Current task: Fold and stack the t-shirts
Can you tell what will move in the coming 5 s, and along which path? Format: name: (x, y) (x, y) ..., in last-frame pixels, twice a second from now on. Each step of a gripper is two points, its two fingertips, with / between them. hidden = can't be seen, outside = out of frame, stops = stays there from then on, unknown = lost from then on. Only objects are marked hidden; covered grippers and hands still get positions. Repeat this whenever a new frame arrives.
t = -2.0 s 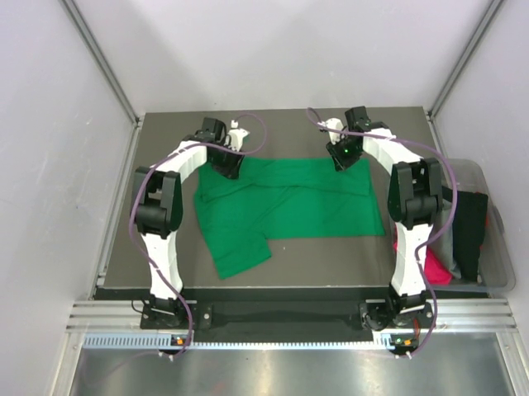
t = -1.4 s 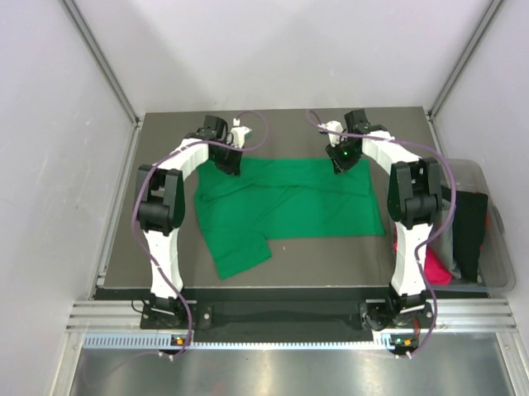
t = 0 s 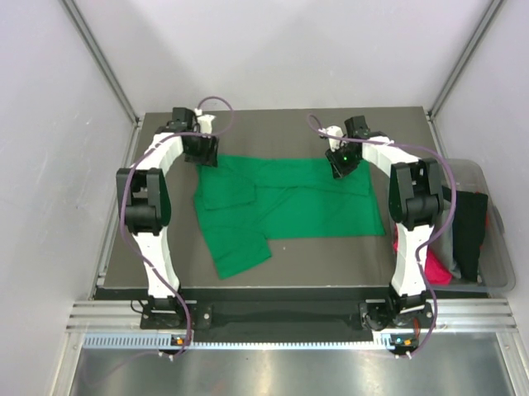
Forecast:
green t-shirt: (276, 205) (276, 205) (275, 204) (273, 199) (271, 193) (269, 191) (269, 191) (269, 191) (268, 186) stops
robot's left gripper: (205, 164)/(218, 167) (199, 166)/(211, 166) (201, 162)/(202, 162) (202, 147)/(202, 147) (201, 144)/(201, 144) (197, 149)/(197, 149) (197, 150)/(197, 150) (196, 151)/(196, 151) (195, 141)/(195, 141) (188, 138)/(198, 137) (205, 122)/(215, 123)
robot's right gripper: (334, 178)/(338, 175) (334, 178)/(337, 175) (334, 178)/(337, 175) (333, 176)/(337, 173) (333, 167)/(336, 165) (348, 161)/(355, 158) (355, 158)/(361, 154) (358, 159)/(358, 159) (357, 152)/(357, 152) (359, 146)/(367, 143) (360, 157)/(366, 152)

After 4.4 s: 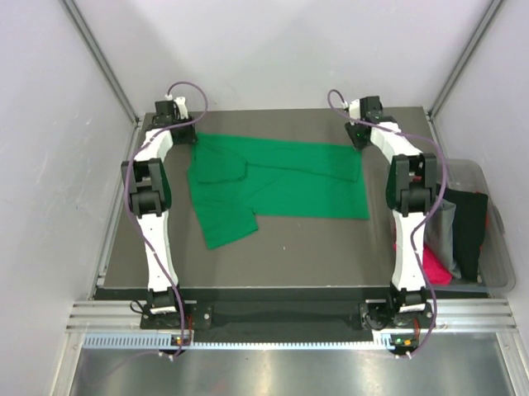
robot's left gripper: (188, 141)/(198, 140) (201, 117)/(212, 118) (191, 183)/(204, 187) (183, 184)/(198, 188) (183, 187)/(198, 191) (201, 220)/(210, 227) (208, 247)/(213, 252) (210, 249)/(215, 253) (204, 246)/(211, 251) (209, 247)/(211, 248) (210, 237)/(210, 237)
robot's right gripper: (357, 148)/(365, 145) (361, 143)/(367, 139) (371, 220)/(373, 214) (366, 224)/(368, 218) (365, 219)/(366, 215) (364, 212)/(364, 212) (356, 212)/(356, 212) stops

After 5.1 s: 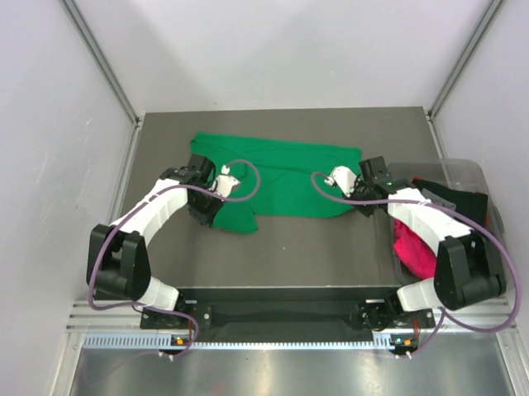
green t-shirt: (269, 180) (268, 176) (272, 169) (274, 164) stops
robot's left gripper: (211, 227)/(211, 227) (200, 210)/(200, 210) (216, 165)/(216, 165) (221, 139)/(221, 139) (218, 129)/(218, 129) (216, 127)/(216, 127) (204, 124)/(212, 127) (198, 137)/(208, 140) (194, 174)/(200, 176) (186, 177)/(186, 177) (181, 177)/(187, 178)
robot's right gripper: (361, 208)/(361, 208) (364, 188)/(364, 188) (365, 168)/(365, 168) (363, 159)/(363, 159) (366, 159)/(366, 159) (367, 162)/(367, 162) (364, 159)/(368, 156) (345, 166)/(349, 163) (297, 161)/(300, 156) (265, 155)/(268, 148) (251, 167)/(254, 157)

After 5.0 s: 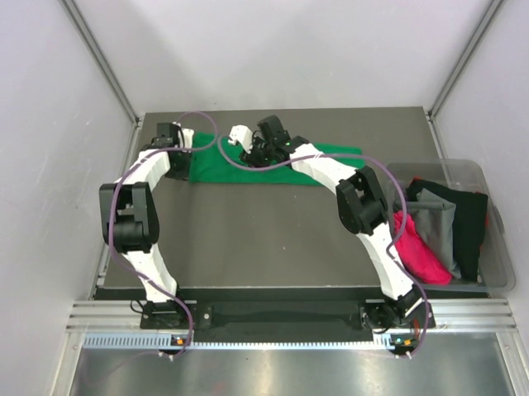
robot's left gripper: (180, 178)/(186, 179) (173, 179)/(179, 179) (175, 182)/(180, 182) (175, 183)/(181, 183) (175, 183)/(181, 183) (178, 184)/(185, 185) (185, 174)/(197, 177) (191, 175)/(199, 176) (197, 178)/(197, 178) (188, 175)/(196, 175) (184, 180)/(194, 181)
robot's right gripper: (249, 167)/(252, 157) (241, 167)/(244, 157) (239, 165)/(241, 157) (241, 166)/(241, 163) (242, 154)/(242, 154) (255, 126)/(267, 113) (277, 159)/(289, 141) (315, 177)/(328, 160) (340, 189)/(348, 174) (356, 190)/(363, 176) (360, 182)/(360, 182)

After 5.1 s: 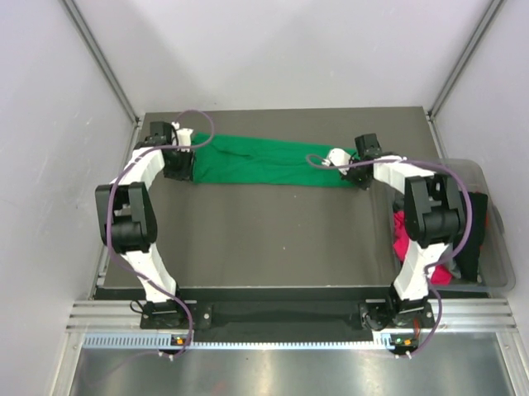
green t-shirt: (275, 162) (273, 178) (271, 194) (269, 205) (269, 204) (266, 199) (260, 193) stops
robot's left gripper: (183, 179)/(192, 181) (181, 178)/(191, 180) (179, 181)/(194, 183) (189, 180)/(203, 180) (202, 167)/(207, 166) (208, 147)/(208, 147) (189, 152)/(204, 150) (211, 190)/(223, 188) (233, 232)/(243, 227) (250, 249)/(259, 245) (247, 194)/(256, 192)
robot's right gripper: (360, 185)/(360, 185) (329, 230)/(329, 230) (293, 271)/(290, 263) (291, 208)/(292, 200) (306, 200)/(309, 194) (315, 214)/(318, 207) (307, 216)/(310, 209) (315, 240)/(317, 233) (313, 251)/(314, 244) (310, 252)/(312, 245) (312, 222)/(315, 215)

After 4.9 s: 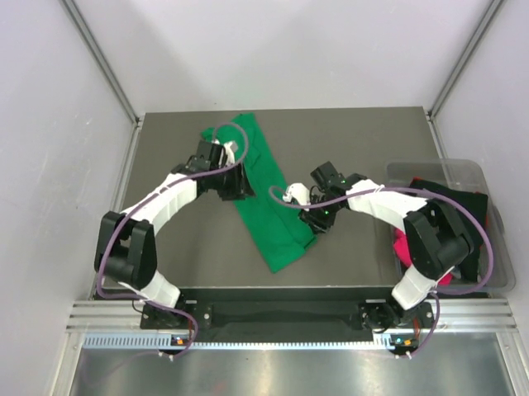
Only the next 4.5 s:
robot's left gripper: (246, 199)/(255, 197) (236, 209)/(243, 207) (214, 206)/(222, 200) (212, 203)/(219, 198) (207, 201)/(214, 195) (208, 201)/(214, 194) (238, 205)/(246, 198) (241, 216)/(248, 210) (248, 217)/(248, 217) (237, 224)/(237, 224)
robot's right gripper: (314, 232)/(317, 225) (269, 158)/(272, 150) (255, 160)/(261, 153) (248, 148)/(255, 141) (247, 147)/(254, 143) (249, 150)/(257, 147) (287, 151)/(295, 148) (298, 178)/(306, 174) (306, 185)/(314, 179) (299, 203)/(307, 197)

